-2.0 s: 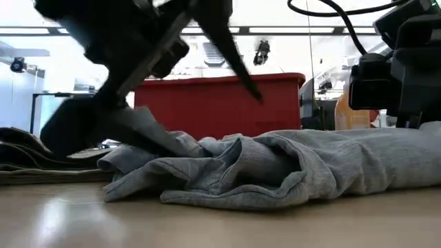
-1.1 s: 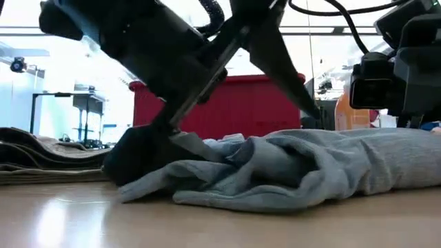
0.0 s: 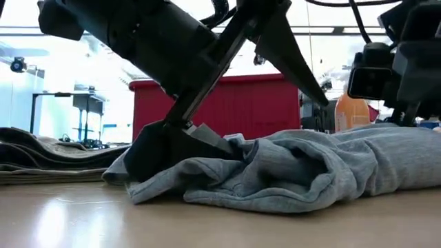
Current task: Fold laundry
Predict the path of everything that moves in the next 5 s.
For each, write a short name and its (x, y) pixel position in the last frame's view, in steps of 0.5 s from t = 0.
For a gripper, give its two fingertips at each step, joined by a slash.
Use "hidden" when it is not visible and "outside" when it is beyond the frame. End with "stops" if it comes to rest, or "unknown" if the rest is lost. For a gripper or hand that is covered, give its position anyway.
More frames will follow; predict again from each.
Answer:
grey t-shirt: (293, 167) (293, 167) (296, 162) (284, 124) (271, 86) (260, 55) (256, 57) (252, 58) (251, 56) (256, 49) (265, 47)
left gripper: (245, 158)/(327, 105) (252, 156)/(318, 116) (267, 120)/(287, 113) outside outside outside outside outside outside outside outside
right gripper: (394, 138)/(424, 141) (398, 143)/(410, 146) (393, 123)/(401, 124) outside outside outside outside outside outside outside outside

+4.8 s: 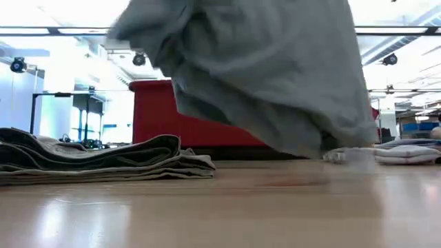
grey t-shirt: (258, 45) (276, 51) (293, 58) (285, 72) (296, 68) (283, 60) (275, 63) (262, 90) hidden hidden hidden

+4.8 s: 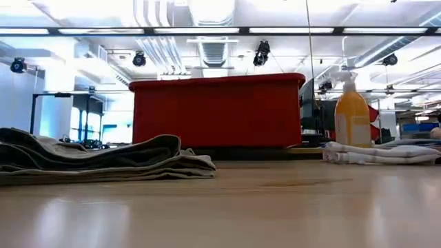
grey t-shirt: hidden hidden (220, 110) (220, 124) (220, 124) (220, 124) (247, 145) (284, 173) (291, 176) (296, 176) (296, 176)
left gripper: outside outside outside outside outside outside outside (239, 88)/(243, 86) (232, 107)/(236, 105) (215, 126)/(219, 124) (208, 139)/(212, 137)
right gripper: outside outside outside outside outside outside outside (333, 69)/(337, 72) (328, 93)/(332, 96) (320, 114)/(324, 117) (307, 135)/(311, 137)

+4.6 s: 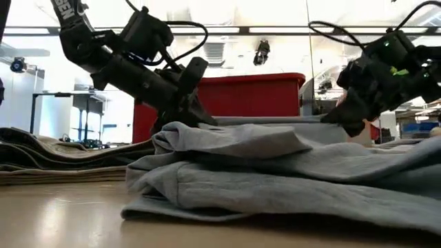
grey t-shirt: (296, 176) (296, 176) (297, 175) (302, 173) (304, 171) (307, 167) stops
left gripper: (214, 127)/(218, 125) (207, 142)/(211, 140) (206, 146)/(211, 144) (208, 147)/(213, 145) (201, 145)/(221, 133) (185, 156)/(214, 147) (191, 144)/(225, 131) (186, 139)/(213, 128) (181, 133)/(200, 125) (167, 103)/(187, 90) (178, 107)/(187, 96)
right gripper: (320, 120)/(324, 123) (304, 138)/(308, 140) (296, 145)/(300, 147) (297, 140)/(305, 146) (295, 126)/(304, 135) (292, 114)/(302, 126) (262, 109)/(284, 114) (270, 125)/(288, 130) (277, 141)/(292, 146) (252, 124)/(271, 132) (245, 93)/(250, 105)

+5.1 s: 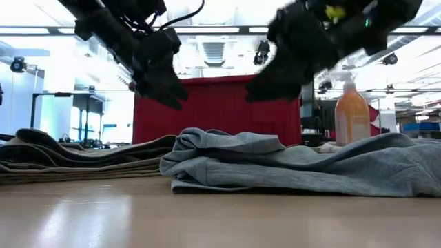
left gripper: (181, 110)/(187, 99) (184, 106)/(183, 85) (176, 107)/(170, 83) (176, 108)/(170, 84) (176, 108)/(170, 85) (176, 108)/(170, 85) (175, 111)/(166, 88) (186, 108)/(182, 87) (198, 107)/(202, 89) (205, 118)/(217, 106) (207, 133)/(225, 125)
right gripper: (245, 87)/(246, 99) (200, 125)/(215, 132) (202, 140)/(227, 143) (220, 138)/(236, 141) (238, 137)/(244, 139) (258, 141)/(263, 143) (272, 143)/(285, 146) (264, 128)/(279, 130) (256, 115)/(271, 116) (271, 124)/(281, 126) (280, 138)/(289, 139)

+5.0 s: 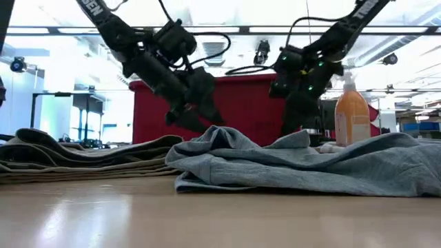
grey t-shirt: (311, 165) (311, 165) (311, 165) (311, 165) (311, 165) (311, 165) (320, 164) (321, 162) (317, 158) (312, 152) (307, 145)
left gripper: (207, 133)/(225, 125) (197, 139)/(214, 131) (193, 140)/(211, 133) (193, 143)/(211, 137) (194, 147)/(211, 140) (194, 149)/(210, 144) (200, 147)/(207, 145) (214, 138)/(218, 136) (220, 126)/(224, 123) (223, 113)/(228, 110) (226, 96)/(231, 93)
right gripper: (280, 138)/(289, 139) (277, 142)/(287, 144) (278, 141)/(287, 143) (278, 142)/(288, 143) (279, 143)/(288, 144) (279, 146)/(289, 147) (284, 149)/(289, 150) (283, 142)/(287, 143) (294, 126)/(298, 127) (310, 108)/(314, 110) (322, 90)/(326, 92)

